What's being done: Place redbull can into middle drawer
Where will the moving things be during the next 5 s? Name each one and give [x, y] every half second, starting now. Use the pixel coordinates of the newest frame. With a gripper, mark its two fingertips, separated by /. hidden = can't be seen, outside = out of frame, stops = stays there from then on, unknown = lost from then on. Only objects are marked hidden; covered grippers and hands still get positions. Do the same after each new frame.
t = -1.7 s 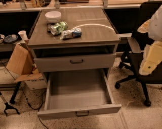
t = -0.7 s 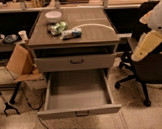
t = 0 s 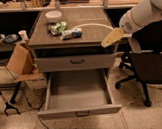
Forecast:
robot gripper with yellow fingers: [103, 46]/[103, 43] [93, 37]/[94, 35] [89, 35]/[90, 32] [78, 34]/[79, 31] [66, 33]/[68, 30] [55, 33]/[57, 29] [56, 33]/[58, 29] [61, 34]/[63, 29] [62, 34]/[64, 29] [59, 30]/[72, 28] [56, 29]/[77, 27]

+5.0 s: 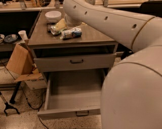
silver and blue Red Bull can: [72, 34] [70, 34] [68, 33] [68, 33] [69, 32] [71, 32] [78, 30] [86, 30] [95, 33] [98, 41] [90, 56]
green soda can: [59, 28] [59, 28] [59, 28] [58, 28] [57, 29] stops
robot gripper with yellow fingers: [56, 29]/[77, 27] [56, 31]/[76, 29] [57, 33]/[75, 30] [58, 35]/[75, 31] [62, 35]/[75, 32] [66, 35]/[76, 33] [74, 33]/[83, 31] [82, 33]/[91, 31] [92, 37]/[99, 34] [96, 45]/[102, 41] [90, 61]/[95, 57]

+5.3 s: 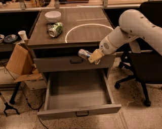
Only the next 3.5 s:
silver and blue Red Bull can: [89, 57] [88, 59] [86, 64] [87, 78] [87, 87] [85, 92] [84, 94] [84, 97]
robot gripper with yellow fingers: [90, 61]/[94, 57] [89, 63]/[93, 59] [87, 68]/[91, 64] [87, 82]/[91, 78] [88, 90]/[91, 87] [86, 95]/[89, 91] [85, 97]/[88, 93] [83, 95]/[85, 92]

